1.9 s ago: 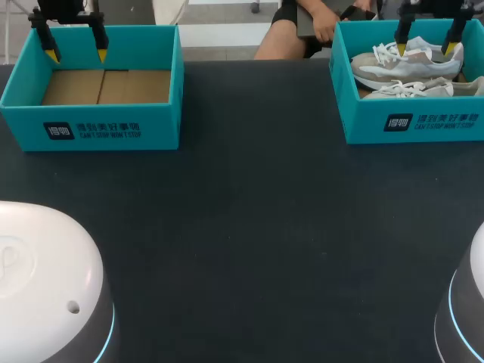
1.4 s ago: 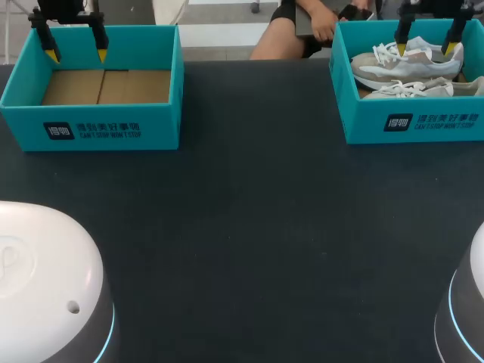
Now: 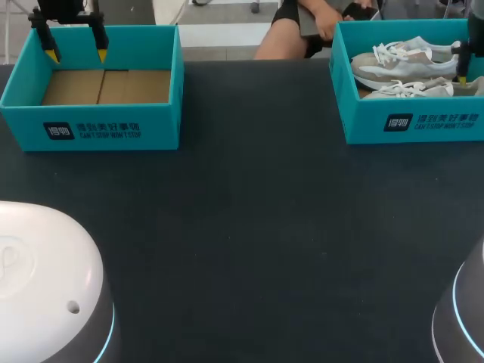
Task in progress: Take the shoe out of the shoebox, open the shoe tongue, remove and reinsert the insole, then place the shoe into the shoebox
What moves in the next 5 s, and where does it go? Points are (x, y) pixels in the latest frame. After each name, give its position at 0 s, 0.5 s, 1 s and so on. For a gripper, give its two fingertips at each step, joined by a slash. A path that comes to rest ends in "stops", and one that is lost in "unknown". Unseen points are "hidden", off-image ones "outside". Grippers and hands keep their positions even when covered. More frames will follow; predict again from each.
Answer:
white and beige sneaker: (428, 94) (428, 94) (429, 85) (431, 77) (425, 65) (417, 52) (413, 47) (387, 63) (318, 110) (264, 140) (262, 139)
robot's right gripper: (464, 88)/outside (470, 98)/outside (481, 103)/outside outside outside outside outside (462, 59)/(467, 57) (397, 108)/(402, 106) (347, 137)/(352, 136) (344, 136)/(349, 135)

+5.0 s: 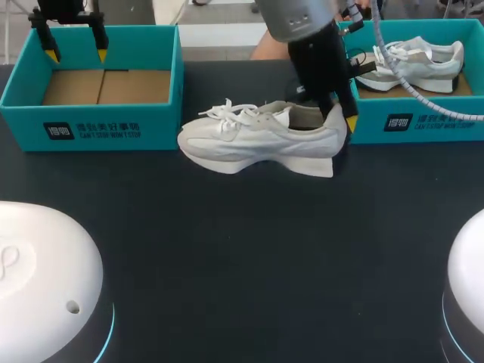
white and beige sneaker: (262, 139) (248, 178) (239, 205) (236, 215) (234, 225) (233, 229) stops
black and blue insole: hidden hidden (249, 206) (247, 214) (244, 223) stops
robot's right gripper: (344, 136)/(349, 135) (331, 185)/(336, 183) (313, 213)/(317, 212) (307, 221)/(310, 220) (295, 224)/(311, 219) (278, 212)/(316, 191) (279, 215)/(307, 183) (289, 226)/(307, 191) (314, 213)/(314, 178) (326, 208)/(322, 172) (332, 216)/(328, 181)

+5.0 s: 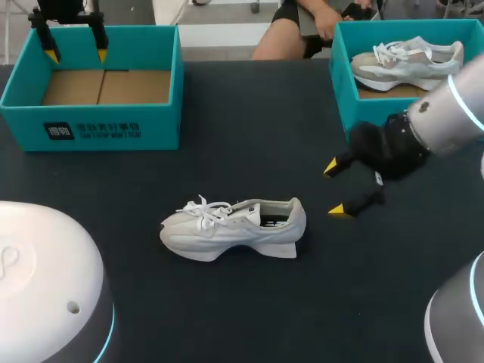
robot's right gripper: (332, 216)/(328, 181) (335, 217)/(331, 181) (339, 225)/(335, 188) (331, 237)/(330, 203) (330, 238)/(330, 203) (317, 245)/(318, 210) (298, 248)/(300, 214) (283, 250)/(285, 216) (271, 252)/(273, 220) (279, 249)/(279, 219) (282, 247)/(282, 218)

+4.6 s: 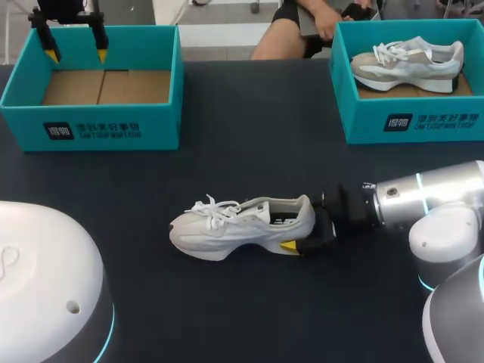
robot's left gripper: (62, 64)/(101, 63) (62, 64)/(101, 63) (78, 85)/(120, 83) (114, 122)/(158, 119) (171, 161)/(217, 160) (213, 185)/(258, 186) (237, 200)/(279, 204) (234, 213)/(274, 219) (222, 218)/(256, 222) (227, 214)/(232, 215) (203, 220)/(205, 220)

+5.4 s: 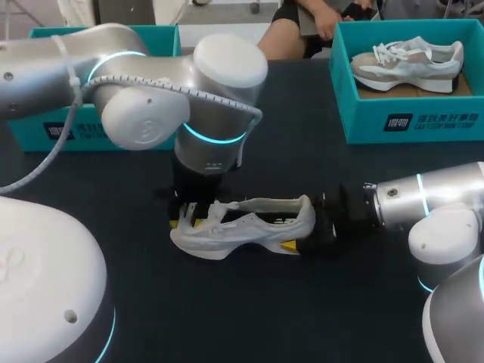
robot's left gripper: (176, 227)/(190, 226) (160, 229)/(184, 226) (168, 199)/(212, 198) (183, 159)/(226, 171) (221, 166)/(241, 183) (237, 181)/(238, 182) (251, 201)/(251, 202) (268, 209)/(268, 210) (271, 221)/(270, 222) (268, 228)/(268, 229) (271, 233)/(271, 233)

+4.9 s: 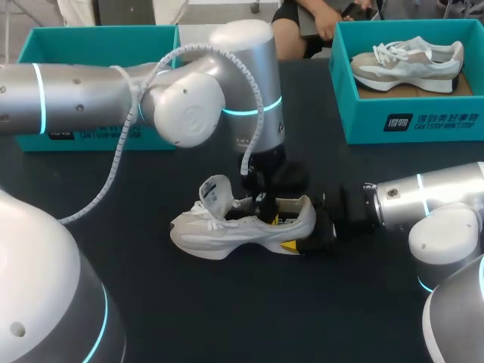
black and blue insole: (250, 223) (250, 224) (250, 224) (249, 222) (250, 217) (254, 214) (262, 212) (271, 209) stops
robot's left gripper: (271, 230)/(271, 230) (272, 234)/(270, 240) (272, 232)/(270, 238) (264, 234)/(264, 235) (255, 223)/(255, 224) (252, 212)/(252, 212) (274, 205)/(273, 205) (289, 197)/(284, 214) (284, 204)/(280, 223) (287, 207)/(285, 223) (293, 212)/(292, 215)

